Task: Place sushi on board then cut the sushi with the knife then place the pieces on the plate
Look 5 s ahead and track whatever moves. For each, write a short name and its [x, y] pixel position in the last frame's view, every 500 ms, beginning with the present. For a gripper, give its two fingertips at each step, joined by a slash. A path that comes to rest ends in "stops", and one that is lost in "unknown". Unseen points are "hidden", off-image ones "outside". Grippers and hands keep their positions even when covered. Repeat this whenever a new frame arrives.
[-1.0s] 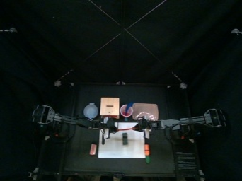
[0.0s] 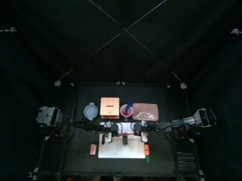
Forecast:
red toy knife: [127, 134] [127, 134] [127, 135] [127, 135] [127, 132] [127, 133] [127, 135] [127, 137] [127, 137] [127, 138] [127, 140]
dark green sushi piece: [125, 135] [125, 135] [125, 135] [125, 134] [125, 131] stops
robot's left gripper: [119, 134]/[119, 137] [119, 135]/[119, 138] [119, 136]/[119, 138] [119, 136]/[119, 138] [120, 131]/[120, 134] [120, 130]/[120, 133] [119, 137]/[119, 140] [120, 138]/[120, 141] [120, 138]/[120, 141] [119, 139]/[119, 141] [118, 141]/[118, 144]
robot's right gripper: [134, 135]/[134, 134] [134, 135]/[134, 134] [134, 135]/[134, 134] [134, 136]/[134, 135] [134, 132]/[134, 131] [134, 131]/[134, 130] [136, 136]/[136, 135] [136, 136]/[136, 135] [136, 136]/[136, 136] [136, 137]/[136, 136] [136, 141]/[136, 140]

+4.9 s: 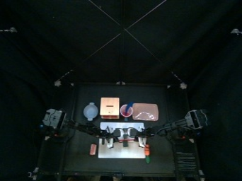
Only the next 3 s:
red toy knife: [127, 140] [127, 141] [127, 142] [127, 143] [127, 143] [127, 145] [127, 147]
robot's left gripper: [118, 140]/[118, 143] [118, 141]/[118, 144] [118, 144]/[118, 147] [118, 144]/[118, 147] [118, 144]/[118, 147] [118, 145]/[118, 148] [117, 148]/[117, 151]
robot's right gripper: [136, 140]/[136, 140] [135, 140]/[135, 140] [136, 142]/[136, 142] [136, 143]/[136, 142] [136, 144]/[136, 143] [136, 146]/[136, 145] [136, 149]/[136, 149]

